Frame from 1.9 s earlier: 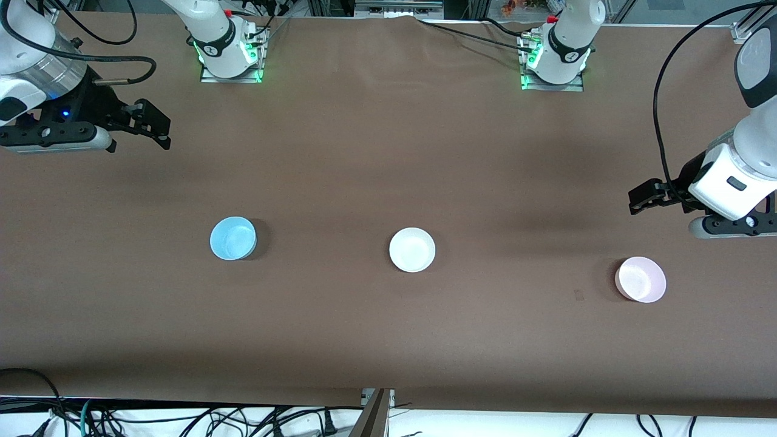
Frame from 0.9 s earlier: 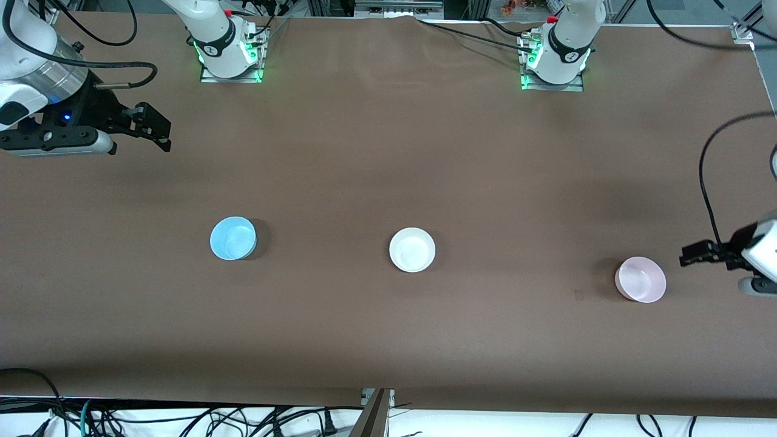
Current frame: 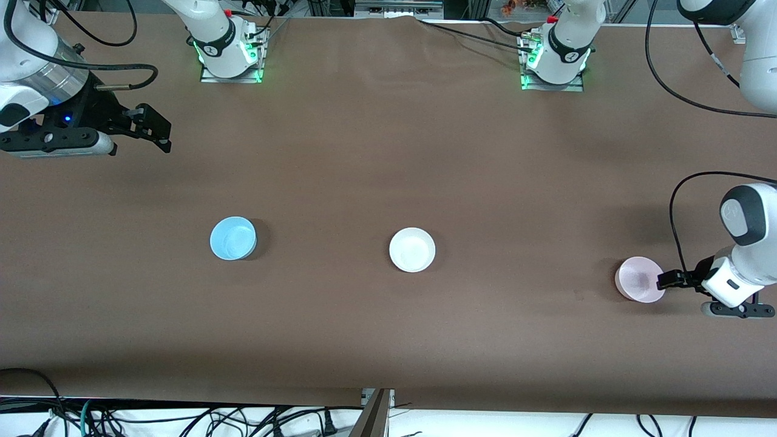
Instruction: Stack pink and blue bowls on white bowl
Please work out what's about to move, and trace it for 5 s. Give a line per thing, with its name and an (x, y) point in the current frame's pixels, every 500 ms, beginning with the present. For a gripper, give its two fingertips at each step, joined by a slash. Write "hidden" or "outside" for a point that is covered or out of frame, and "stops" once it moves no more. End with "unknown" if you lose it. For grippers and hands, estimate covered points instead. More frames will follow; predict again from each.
pink bowl: (640, 279) (640, 279) (640, 279) (640, 279) (640, 279) (640, 279) (640, 279) (640, 279) (637, 274) (620, 264) (582, 247)
robot's left gripper: (659, 286)/(694, 288) (655, 289)/(687, 291) (652, 287)/(682, 289) (645, 282)/(676, 284) (646, 280)/(677, 282) (647, 275)/(677, 277) (652, 277)/(670, 278) (655, 277)/(665, 278) (659, 279)/(660, 279) (649, 268)/(650, 268) (608, 241)/(609, 240)
robot's right gripper: (117, 152)/(166, 150) (115, 153)/(165, 150) (116, 155)/(166, 152) (116, 156)/(165, 154) (115, 157)/(165, 155) (121, 176)/(168, 175) (146, 213)/(188, 212) (176, 238)/(212, 237) (188, 246)/(219, 245) (201, 242)/(224, 242) (204, 242)/(221, 242)

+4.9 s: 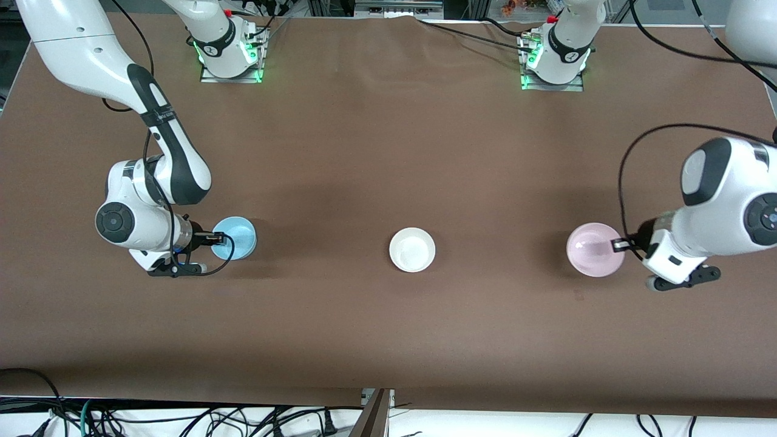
pink bowl: (595, 249) (507, 233) (426, 237) (425, 259) (422, 260) (416, 255) stops
blue bowl: (233, 238) (233, 238) (234, 242) (226, 244) (237, 246) (270, 242) stops
robot's left gripper: (616, 244)/(617, 244) (525, 222)/(527, 221) (442, 223)/(443, 222) (439, 242)/(440, 241) (435, 244)/(436, 243) (430, 240)/(431, 239) stops
robot's right gripper: (204, 242)/(221, 242) (208, 242)/(217, 242) (212, 243)/(212, 243) (202, 245)/(203, 245) (212, 247)/(213, 247) (243, 242)/(244, 242) stops

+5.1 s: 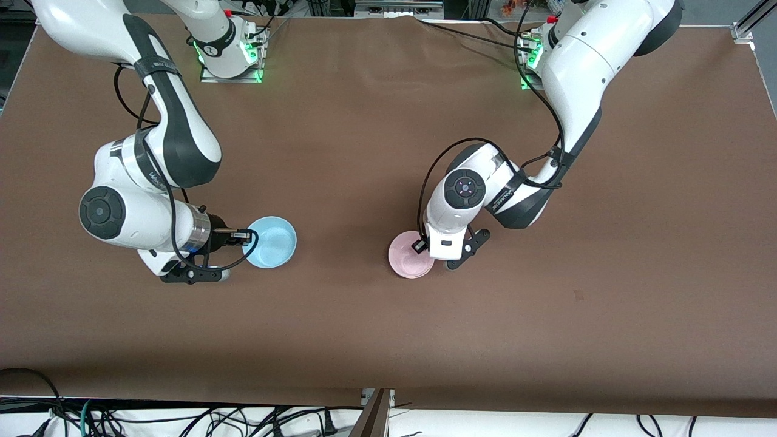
blue bowl: (270, 242) (271, 242) (297, 239) (348, 242) (376, 245) (412, 247) (413, 253) stops
robot's left gripper: (425, 244)/(430, 240) (424, 250)/(438, 237) (438, 259)/(452, 246) (437, 258)/(452, 244) (449, 257)/(465, 244) (528, 242)/(552, 232) (602, 210)/(636, 206) (603, 194)/(637, 194) (614, 191)/(647, 193) (608, 182)/(640, 183) (609, 178)/(640, 178)
robot's right gripper: (244, 242)/(245, 242) (245, 241)/(246, 241) (272, 237)/(273, 237) (322, 236)/(323, 236) (355, 237)/(356, 237) (395, 236)/(395, 236) (394, 244)/(395, 245) (392, 244)/(392, 245) (390, 241)/(390, 242) (391, 243)/(392, 243) (387, 242)/(398, 246)

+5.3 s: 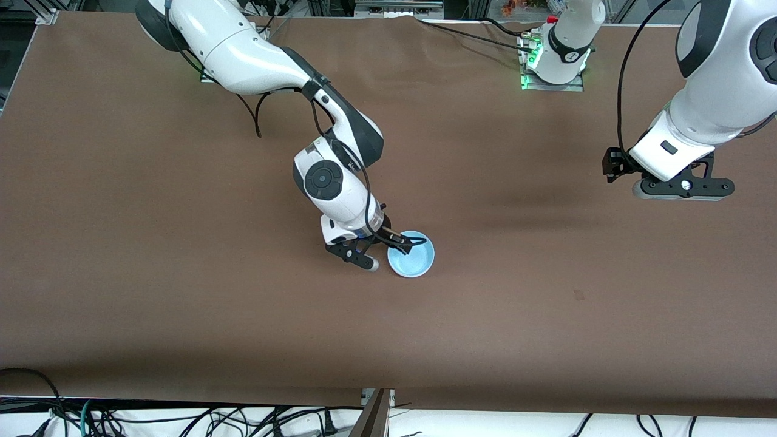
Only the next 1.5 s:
robot's left gripper: (609, 178)/(641, 179) (622, 180)/(654, 181) (626, 181)/(659, 182) (634, 167)/(675, 169)
robot's right gripper: (381, 241)/(404, 251) (319, 246)/(354, 255) (217, 194)/(262, 194) (137, 153)/(184, 149)

